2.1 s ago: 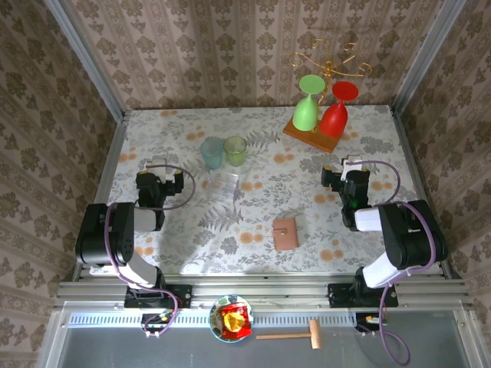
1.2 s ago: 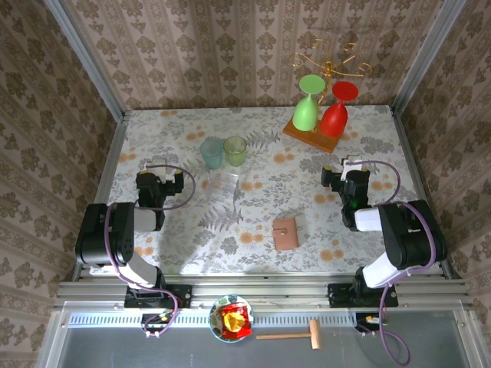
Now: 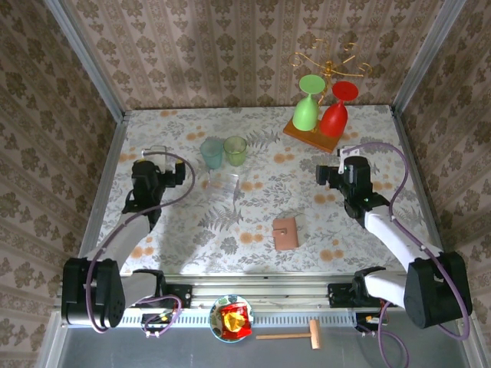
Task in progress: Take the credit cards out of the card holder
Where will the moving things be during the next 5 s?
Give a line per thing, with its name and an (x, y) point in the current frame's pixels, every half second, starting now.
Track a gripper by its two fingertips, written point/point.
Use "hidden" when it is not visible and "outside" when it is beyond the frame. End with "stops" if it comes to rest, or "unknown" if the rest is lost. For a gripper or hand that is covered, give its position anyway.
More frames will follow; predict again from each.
clear plastic tray: (223, 187) (223, 187) (223, 187) (223, 187) (234, 188) (245, 190) (251, 191) (254, 189) (257, 184) stops
robot's left gripper: (149, 160)/(177, 161) (178, 180)/(201, 178) (196, 182)/(216, 179) (205, 184)/(223, 181) (219, 185)/(236, 183) (231, 184)/(245, 180) (236, 189)/(250, 186) (240, 188)/(252, 183) (244, 182)/(256, 177) (244, 183)/(256, 178) (240, 182)/(251, 177)
robot's right gripper: (323, 166)/(352, 165) (297, 184)/(321, 186) (270, 193)/(292, 195) (263, 193)/(285, 196) (263, 193)/(284, 198) (261, 192)/(278, 198) (254, 192)/(269, 198) (256, 186)/(269, 193) (260, 180)/(273, 187) (262, 183)/(276, 189) (276, 191)/(294, 198)

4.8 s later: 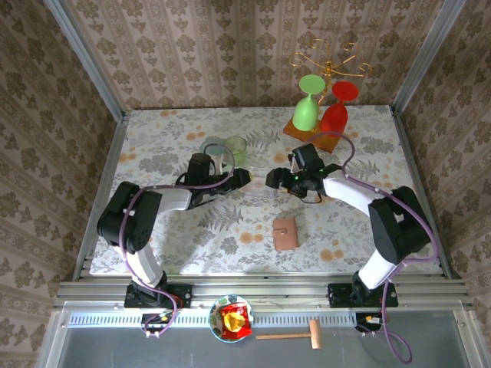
pink leather card holder: (285, 233) (285, 233) (290, 232) (293, 231) (294, 225) (292, 225) (292, 225) (292, 225) (289, 225) (277, 226) (265, 227)
robot's left gripper: (240, 183)/(252, 178) (233, 181)/(245, 176) (225, 185)/(238, 180) (220, 188)/(233, 182) (217, 190)/(231, 185) (217, 187)/(231, 182) (216, 186)/(229, 181) (215, 187)/(229, 182) (215, 187)/(229, 182) (213, 186)/(228, 181) (208, 193)/(223, 187)
robot's right gripper: (268, 183)/(285, 189) (278, 206)/(297, 212) (266, 215)/(286, 219) (253, 227)/(272, 229) (266, 240)/(288, 240) (278, 218)/(301, 214) (278, 225)/(303, 217) (279, 226)/(303, 218) (282, 230)/(304, 223) (264, 230)/(286, 226) (249, 228)/(272, 229)

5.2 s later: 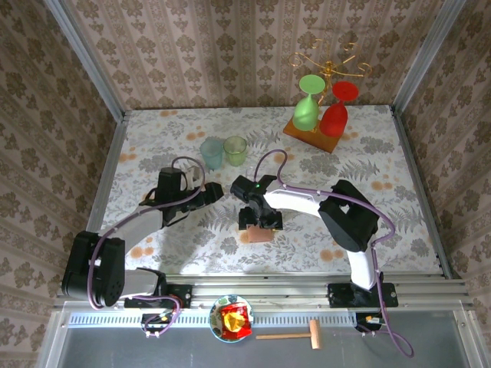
robot's left gripper: (209, 197)/(223, 191) (225, 205)/(236, 196) (241, 211)/(244, 207) (243, 217)/(244, 216) (235, 212)/(236, 211) (235, 212)/(236, 211) (236, 214)/(236, 213) (243, 214)/(244, 213) (249, 214)/(249, 214) (252, 212)/(252, 211) (252, 211)/(252, 210)
robot's right gripper: (248, 228)/(272, 228) (257, 220)/(280, 221) (262, 220)/(277, 222) (256, 223)/(268, 223) (256, 224)/(266, 224) (256, 224)/(266, 224) (258, 225)/(264, 225) (258, 225)/(263, 225) (258, 225)/(262, 226) (261, 224)/(267, 225) (270, 222)/(277, 223)

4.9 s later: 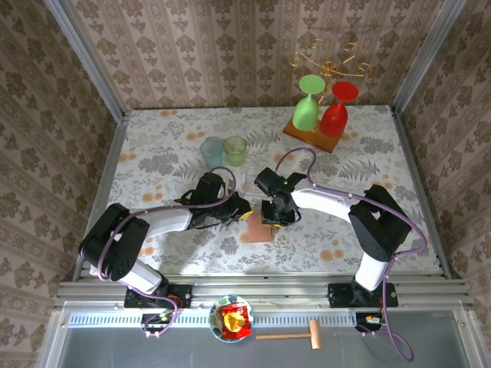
robot's left gripper: (252, 211)/(253, 210) (252, 208)/(253, 208) (253, 206)/(254, 206) (252, 206)/(253, 205) (252, 206)/(253, 205) (252, 206)/(253, 205) (247, 199)/(248, 198) (228, 191)/(229, 191) (228, 194)/(228, 193) (241, 203)/(241, 202) (255, 201)/(255, 201)
robot's right gripper: (268, 223)/(275, 223) (276, 221)/(281, 221) (276, 218)/(283, 219) (266, 214)/(283, 216) (270, 221)/(281, 221) (275, 221)/(278, 222) (272, 218)/(272, 218) (257, 212)/(257, 212) (254, 209)/(254, 209) (265, 207)/(265, 207) (286, 213)/(286, 213)

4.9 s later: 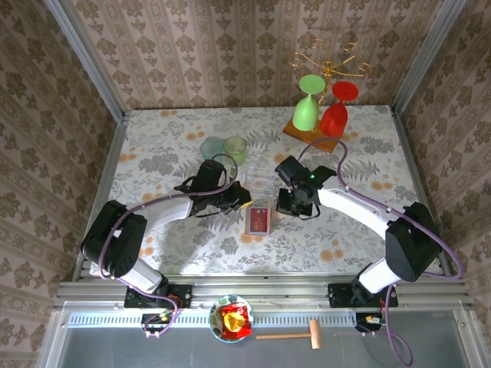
robot's left gripper: (252, 200)/(252, 200) (260, 202)/(260, 202) (262, 203)/(262, 203) (270, 207)/(270, 207) (269, 212)/(269, 212) (269, 213)/(269, 213) (268, 213)/(268, 213) (250, 211)/(255, 209) (239, 215)/(247, 212) (238, 219)/(247, 216) (239, 220)/(247, 218)
robot's right gripper: (285, 211)/(285, 211) (286, 218)/(286, 218) (284, 221)/(284, 221) (290, 216)/(290, 216) (287, 214)/(291, 214) (273, 208)/(277, 209) (271, 224)/(274, 225) (273, 222)/(276, 223) (268, 217)/(271, 218) (266, 218)/(269, 218) (269, 224)/(272, 225)

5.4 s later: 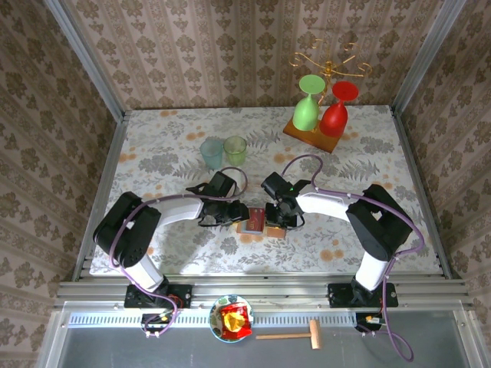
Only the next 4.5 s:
robot's right gripper: (271, 225)/(274, 225) (270, 222)/(273, 223) (267, 217)/(270, 217) (258, 212)/(262, 214) (255, 215)/(260, 217) (257, 217)/(263, 220) (260, 216)/(266, 218) (265, 221)/(271, 223) (260, 209)/(267, 211) (264, 220)/(272, 222)

